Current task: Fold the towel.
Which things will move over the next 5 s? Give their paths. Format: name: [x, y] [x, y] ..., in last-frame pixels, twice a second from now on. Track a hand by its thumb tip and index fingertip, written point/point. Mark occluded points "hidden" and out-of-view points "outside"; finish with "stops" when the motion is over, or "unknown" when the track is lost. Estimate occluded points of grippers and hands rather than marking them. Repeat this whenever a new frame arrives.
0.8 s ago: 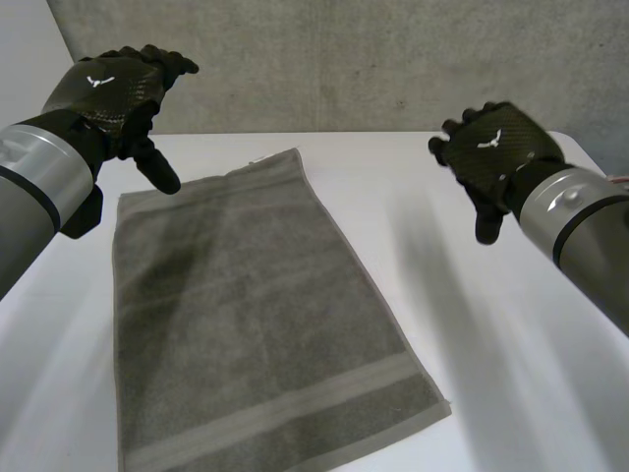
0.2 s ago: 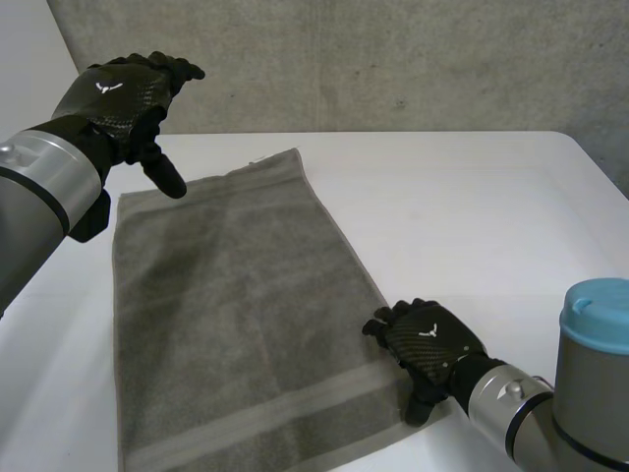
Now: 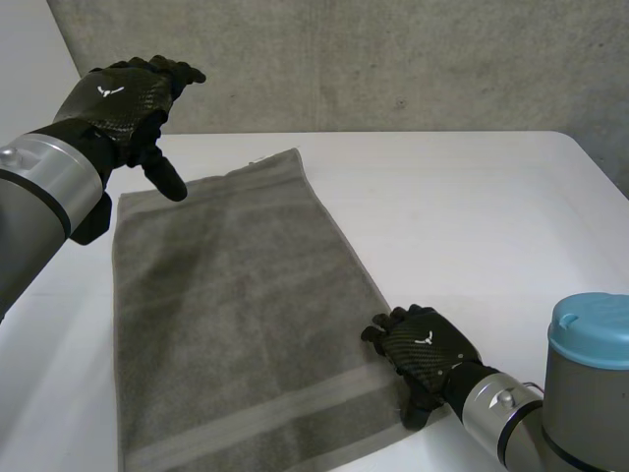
gray towel: [252, 317] [252, 317] [252, 317] [252, 317] [252, 315] [281, 301] [326, 289] [356, 289] stops
left hand: [179, 195]/[202, 78] [181, 199]/[203, 84] [181, 199]/[202, 84] [182, 202]/[204, 87] [182, 201]/[204, 86] [183, 222]/[207, 113] [182, 249]/[207, 161] [163, 260]/[189, 199] [160, 261]/[186, 197] [163, 263]/[190, 197] [166, 264]/[192, 195]
right hand: [412, 424]/[365, 335] [417, 422]/[367, 333] [424, 399]/[381, 324] [426, 428]/[372, 349] [419, 389]/[377, 323] [469, 326]/[437, 271] [526, 273]/[502, 225] [545, 260]/[524, 207] [478, 349]/[452, 267] [419, 439]/[382, 343] [409, 464]/[374, 367]

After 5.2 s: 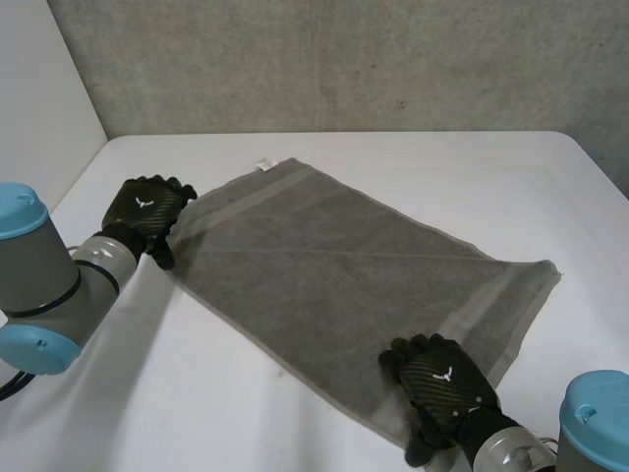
gray towel: [358, 290] [356, 268] [362, 257] [368, 258] [369, 260] [369, 261] [368, 262] [366, 262] [362, 266] [346, 254] [334, 140]
left hand: [168, 265]/[194, 195] [168, 266]/[194, 195] [177, 274]/[203, 208] [193, 276]/[219, 216] [202, 271]/[227, 214] [180, 266]/[205, 210] [177, 273]/[206, 212] [179, 256]/[204, 201] [170, 253]/[188, 221] [116, 250]/[136, 215] [101, 125]/[116, 87]
right hand: [414, 459]/[384, 362] [457, 388]/[428, 316] [511, 334]/[488, 280] [534, 321]/[515, 271] [532, 325]/[513, 276] [531, 327]/[511, 278] [529, 330]/[509, 282] [528, 333]/[507, 285] [531, 336]/[508, 288] [550, 313]/[517, 265] [555, 157]/[532, 106]

